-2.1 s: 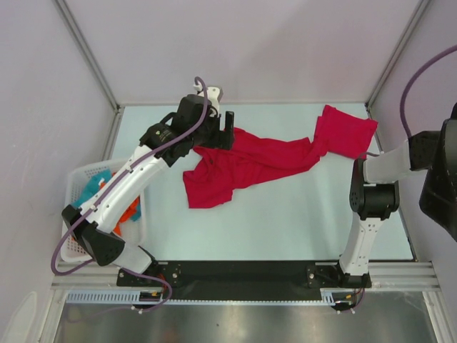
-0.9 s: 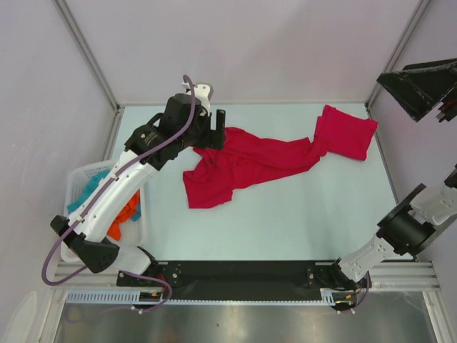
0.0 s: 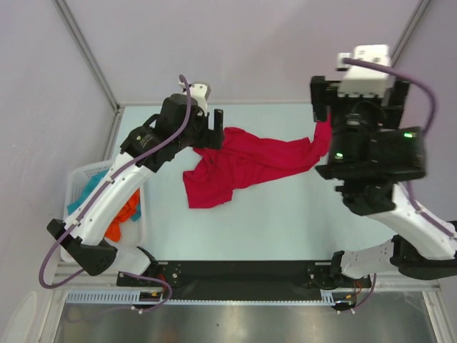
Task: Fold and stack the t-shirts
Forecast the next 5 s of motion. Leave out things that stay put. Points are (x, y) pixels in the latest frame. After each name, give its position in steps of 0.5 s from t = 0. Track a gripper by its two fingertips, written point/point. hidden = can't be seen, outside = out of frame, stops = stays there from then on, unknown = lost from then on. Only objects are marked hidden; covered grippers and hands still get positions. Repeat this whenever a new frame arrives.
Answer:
robot's left gripper: (198, 132)/(224, 137) (197, 132)/(222, 136) (197, 136)/(222, 141) (195, 137)/(221, 141) (193, 136)/(219, 141) (192, 135)/(218, 140) (193, 133)/(219, 138) (190, 132)/(217, 137) stops
robot's right gripper: (328, 89)/(377, 88) (320, 103)/(364, 108) (312, 98)/(345, 103) (329, 70)/(356, 72) (369, 55)/(395, 63) (386, 67)/(409, 75) (420, 64)/(441, 80) (430, 100)/(447, 106) (378, 106)/(396, 109) (333, 60)/(357, 65) (315, 60)/(347, 66)

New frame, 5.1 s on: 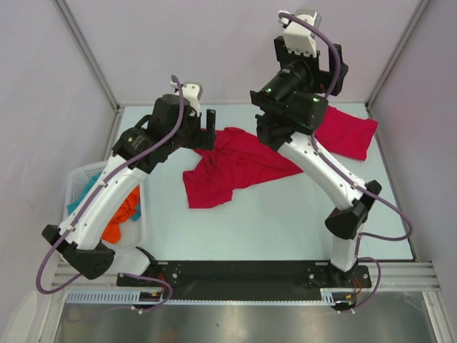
robot's left gripper: (189, 132)/(215, 136) (190, 131)/(216, 136) (192, 131)/(218, 136) (192, 132)/(218, 137) (191, 132)/(217, 136) (190, 132)/(216, 137) (192, 132)/(218, 136) (198, 134)/(223, 138) (201, 134)/(225, 138) stops
robot's right gripper: (313, 59)/(347, 66) (320, 55)/(366, 68) (311, 73)/(358, 77) (339, 88)/(379, 88) (351, 108)/(374, 103) (347, 119)/(364, 112) (338, 176)/(327, 161) (372, 272)/(337, 240) outside/(349, 306) outside (399, 317)/(353, 281)

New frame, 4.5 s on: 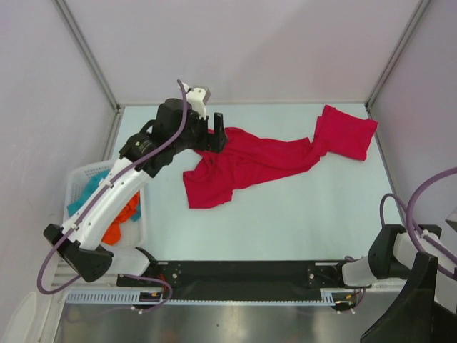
robot's left gripper: (203, 134)/(228, 139) (204, 134)/(228, 139) (206, 134)/(229, 139) (202, 135)/(227, 140) (199, 133)/(224, 137) (199, 129)/(225, 133) (200, 129)/(225, 133) (199, 125)/(225, 130) (195, 118)/(222, 123) (189, 116)/(216, 120) (187, 116)/(214, 120)
robot's right gripper: outside (399, 317)/(353, 281) (397, 340)/(353, 287) (389, 267)/(334, 231) (427, 278)/(352, 230) outside/(383, 151) outside outside outside outside outside

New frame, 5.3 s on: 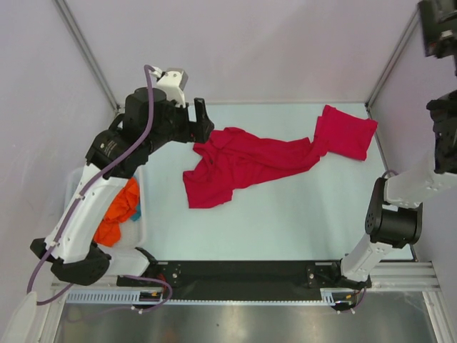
robot's left gripper: (186, 121)/(213, 125) (183, 123)/(210, 127) (178, 121)/(206, 125) (181, 118)/(209, 123) (178, 118)/(206, 122) (192, 118)/(219, 123) (192, 118)/(220, 123) (201, 119)/(228, 124) (199, 114)/(227, 120) (209, 115)/(237, 122) (214, 120)/(242, 128)
robot's right gripper: outside outside/(379, 22) outside/(392, 7) outside/(372, 15) (390, 55)/(377, 70) (343, 58)/(342, 54) (413, 5)/(408, 36) (409, 20)/(396, 49) (415, 38)/(404, 63) (445, 37)/(445, 61) (377, 7)/(374, 42)

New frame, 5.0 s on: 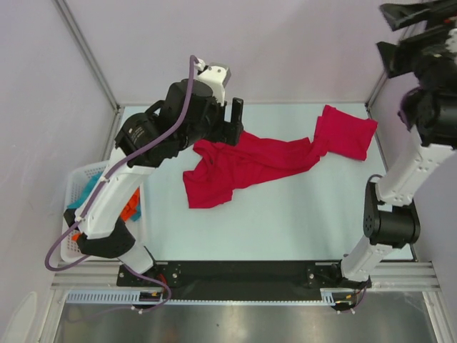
robot's right gripper: (387, 6)/(383, 41) (325, 43)/(329, 71) (318, 56)/(321, 82) (320, 60)/(322, 86) (311, 50)/(312, 76) (310, 37)/(297, 49) (315, 46)/(312, 54) (318, 126)/(318, 101) (313, 168)/(312, 145) (345, 139)/(375, 140) (342, 104)/(385, 115)

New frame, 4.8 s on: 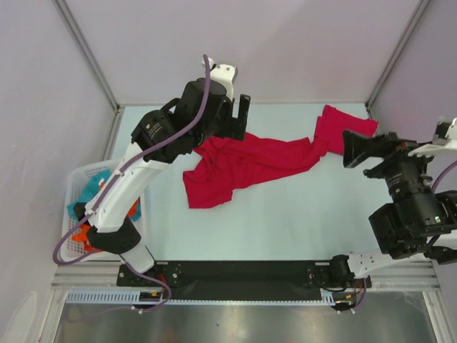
robot's left gripper: (217, 115)/(246, 123) (211, 114)/(241, 121) (194, 115)/(225, 121) (173, 114)/(204, 115) (168, 113)/(199, 113) (169, 115)/(199, 114) (169, 115)/(198, 114) (182, 122)/(207, 119) (205, 140)/(224, 133) (205, 136)/(224, 129) (200, 132)/(219, 125)
robot's right gripper: (340, 131)/(375, 134) (301, 87)/(340, 94) (296, 65)/(329, 75) (278, 84)/(299, 85) (273, 100)/(287, 95) (311, 124)/(318, 112) (327, 121)/(335, 110) (319, 92)/(334, 86) (304, 69)/(328, 70) (304, 72)/(332, 82) (322, 111)/(343, 113)

